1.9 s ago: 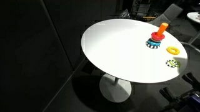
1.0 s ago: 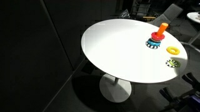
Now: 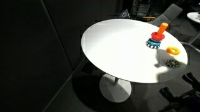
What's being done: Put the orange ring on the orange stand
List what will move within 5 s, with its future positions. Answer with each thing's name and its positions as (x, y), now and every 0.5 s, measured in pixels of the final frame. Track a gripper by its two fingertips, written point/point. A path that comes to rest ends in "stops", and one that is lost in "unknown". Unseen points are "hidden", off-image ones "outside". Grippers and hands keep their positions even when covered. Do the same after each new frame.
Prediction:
gripper: outside outside/(191, 23) (193, 29)/(181, 32) (188, 33)/(177, 36) (186, 35)/(175, 38) (186, 35)/(175, 39) (184, 40)/(174, 43) (179, 44)/(170, 47) (176, 47)/(167, 51) (174, 50)/(166, 53) (172, 52)/(167, 54)

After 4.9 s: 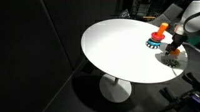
orange ring: (173, 50) (171, 50) (172, 45) (176, 39) (181, 32) (183, 26) (181, 22) (176, 21) (171, 21) (167, 23) (165, 23)
gripper: (173, 51)/(167, 54) (169, 52)/(167, 53) (170, 47)/(168, 48) (173, 41)/(172, 42) (178, 34)/(176, 35) (181, 28)/(180, 29) (178, 24)/(176, 25) (173, 22)/(171, 23) (167, 23)/(166, 23) (163, 24)/(161, 25) (162, 24)/(160, 24)

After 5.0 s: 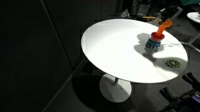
gripper: (162, 24)/(160, 24) (164, 24)/(158, 25) (167, 22)/(156, 24) (168, 22)/(157, 24) (171, 21)/(160, 23) (173, 22)/(162, 24) (174, 24)/(163, 27) (175, 25)/(164, 28) (176, 22)/(165, 25) (175, 20)/(164, 23) (172, 21)/(161, 23)

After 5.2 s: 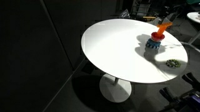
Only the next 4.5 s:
orange ring: (165, 25) (164, 25) (165, 25) (161, 32) stops
gripper: (171, 21)/(160, 24) (170, 22)/(159, 25) (171, 24)/(160, 27) (172, 26)/(161, 29) (173, 27)/(162, 30) (176, 27)/(166, 31) (186, 27)/(177, 32) outside outside outside

